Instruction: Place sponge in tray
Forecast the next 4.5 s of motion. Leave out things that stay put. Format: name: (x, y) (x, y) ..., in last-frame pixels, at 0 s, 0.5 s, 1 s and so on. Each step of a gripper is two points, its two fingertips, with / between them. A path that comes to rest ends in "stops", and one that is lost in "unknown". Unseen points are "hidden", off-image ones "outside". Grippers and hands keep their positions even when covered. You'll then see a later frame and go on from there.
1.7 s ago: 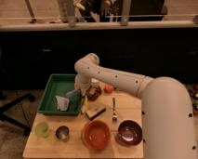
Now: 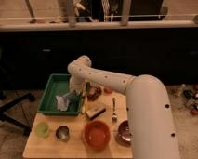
blue-gray sponge: (70, 95) (68, 95) (67, 95) (66, 95) (65, 95) (64, 96) (64, 97) (64, 98) (66, 99) (68, 102)
robot's right gripper: (74, 93)/(73, 93) (74, 94)/(73, 93) (73, 94)/(71, 93) (71, 92)/(70, 92) (70, 93)/(69, 92) (69, 93)/(68, 93) (71, 96)/(65, 93) (76, 99)/(60, 90) (76, 99)/(60, 89) (78, 97)/(61, 87)

